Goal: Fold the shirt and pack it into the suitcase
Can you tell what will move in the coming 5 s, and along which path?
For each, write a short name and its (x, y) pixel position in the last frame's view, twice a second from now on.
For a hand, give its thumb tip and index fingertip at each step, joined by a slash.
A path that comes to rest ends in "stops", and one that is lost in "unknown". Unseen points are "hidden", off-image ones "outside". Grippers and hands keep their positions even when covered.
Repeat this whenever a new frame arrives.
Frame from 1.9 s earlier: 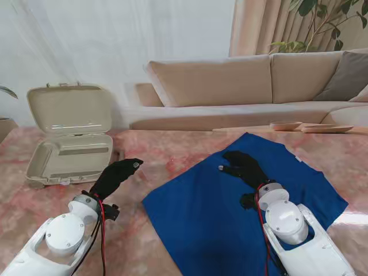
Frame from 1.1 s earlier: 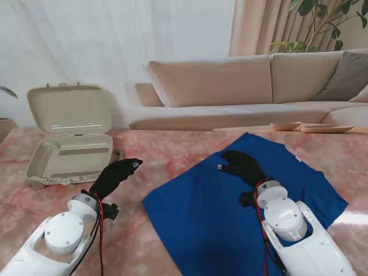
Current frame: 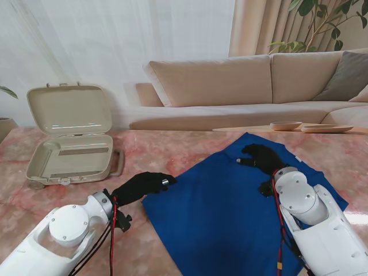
blue shirt: (239, 211) (239, 211) (236, 211) (232, 211) (227, 211) (223, 211) (221, 211) stops
left hand: (167, 182)/(177, 182) (170, 200)/(177, 201) (167, 200)/(172, 202) (161, 196)/(165, 199) (155, 187)/(159, 190) (155, 179)/(158, 183) (154, 169)/(157, 172) (154, 171)/(158, 174) (160, 191)/(164, 193) (166, 202)/(169, 204) (163, 197)/(165, 199)
right hand: (237, 160)/(242, 151) (246, 163)/(251, 155) (250, 167)/(255, 161) (253, 170)/(257, 167) (254, 173)/(257, 171) (255, 176)/(258, 175) (254, 182)/(259, 180) (254, 184)/(258, 182) (253, 180)/(257, 179) stops

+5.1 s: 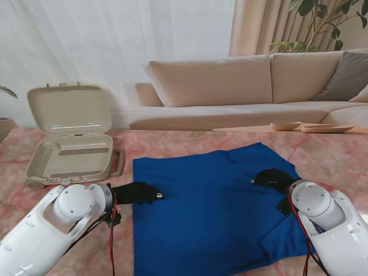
blue shirt: (220, 211) (218, 212) (215, 213) (212, 214) stops
left hand: (162, 195)/(164, 198) (155, 190)/(157, 192) (150, 186)/(150, 189) (146, 182)/(146, 185) (146, 175)/(146, 174) (151, 161)/(150, 156) (154, 153)/(154, 144) (156, 152)/(156, 141) (156, 158)/(156, 146) (156, 163)/(156, 150) (157, 164)/(158, 152)
right hand: (251, 182)/(255, 180) (252, 186)/(256, 184) (252, 192)/(256, 190) (251, 196)/(255, 193) (251, 186)/(255, 183) (243, 170)/(248, 161) (241, 159)/(246, 148) (240, 156)/(247, 144) (240, 161)/(245, 147) (241, 163)/(246, 151) (244, 164)/(248, 154)

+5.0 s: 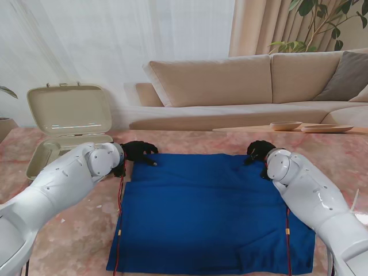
blue shirt: (211, 214) (211, 215) (209, 214) (207, 212) (204, 205) (204, 201) (206, 206) (207, 213) (207, 219) (206, 225) (207, 225)
left hand: (157, 164)/(158, 152) (153, 168)/(155, 158) (149, 163)/(152, 154) (145, 158)/(149, 151) (142, 148)/(146, 142) (140, 147)/(144, 141) (135, 160)/(138, 153) (130, 177)/(135, 170) (127, 191)/(132, 184) (125, 205)/(129, 198) (127, 220)/(132, 213)
right hand: (244, 164)/(248, 154) (248, 168)/(250, 157) (249, 165)/(248, 154) (249, 161)/(247, 150) (249, 152)/(247, 141) (254, 148)/(251, 137) (261, 157)/(257, 146) (266, 170)/(263, 159) (270, 182)/(268, 171) (275, 195)/(273, 183) (276, 208)/(273, 197)

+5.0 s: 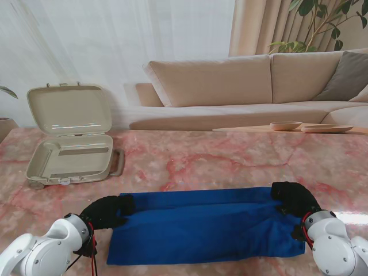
blue shirt: (207, 225) (208, 225) (209, 226) (209, 227) (209, 227) (209, 227) (208, 225) (205, 211) (204, 204) stops
left hand: (127, 220)/(132, 213) (126, 237)/(131, 229) (123, 247)/(126, 235) (117, 244)/(118, 232) (124, 228)/(124, 218) (137, 224)/(137, 215) (141, 219)/(142, 212) (141, 203)/(140, 197) (138, 198)/(138, 191) (132, 200)/(133, 192) (130, 204)/(130, 197)
right hand: (276, 208)/(273, 197) (278, 224)/(274, 212) (281, 236)/(276, 221) (285, 241)/(282, 225) (274, 217)/(279, 208) (269, 224)/(273, 217) (261, 218)/(266, 213) (256, 204)/(260, 200) (261, 196)/(265, 193) (273, 193)/(287, 190) (278, 195)/(295, 194)

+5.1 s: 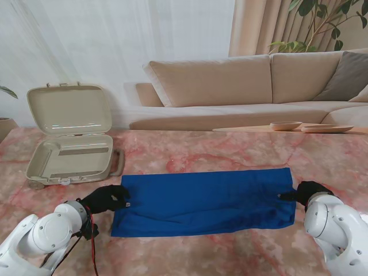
blue shirt: (205, 202) (205, 202) (205, 202) (205, 203) (204, 203) (204, 203) (206, 202) (213, 199) (217, 196) (212, 194) (204, 194)
left hand: (130, 205)/(130, 198) (131, 205)/(132, 199) (132, 207)/(132, 200) (132, 207)/(133, 201) (133, 207)/(133, 201) (131, 207)/(131, 201) (130, 207)/(130, 201) (136, 208)/(136, 201) (145, 205)/(145, 199) (152, 203)/(153, 198) (154, 203)/(155, 198)
right hand: (278, 196)/(296, 194) (279, 200)/(296, 199) (277, 199)/(291, 196) (278, 201)/(287, 194) (277, 203)/(283, 195) (276, 202)/(282, 193) (279, 197)/(285, 186) (284, 187)/(288, 174) (282, 175)/(286, 162) (268, 167)/(272, 153) (249, 162)/(252, 148)

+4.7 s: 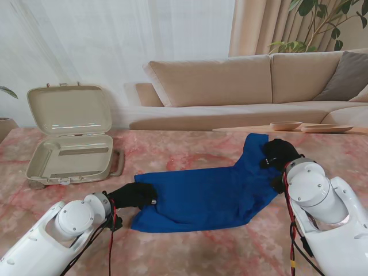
blue shirt: (208, 193) (201, 194) (193, 194) (184, 195) (179, 195) (176, 197) (175, 198) (174, 199) (174, 200) stops
left hand: (156, 202)/(156, 197) (153, 204)/(154, 199) (148, 206)/(150, 201) (144, 206)/(145, 200) (147, 206)/(148, 200) (146, 206)/(147, 200) (142, 206)/(144, 199) (136, 205)/(137, 197) (132, 206)/(132, 198) (130, 205)/(130, 196) (127, 202)/(128, 192)
right hand: (260, 164)/(263, 150) (240, 159)/(243, 145) (221, 155)/(225, 142) (208, 156)/(211, 142) (192, 160)/(195, 145) (178, 167)/(181, 152) (170, 171)/(172, 158) (162, 175)/(165, 163) (156, 179)/(158, 177) (163, 180)/(165, 183) (177, 181)/(181, 180)

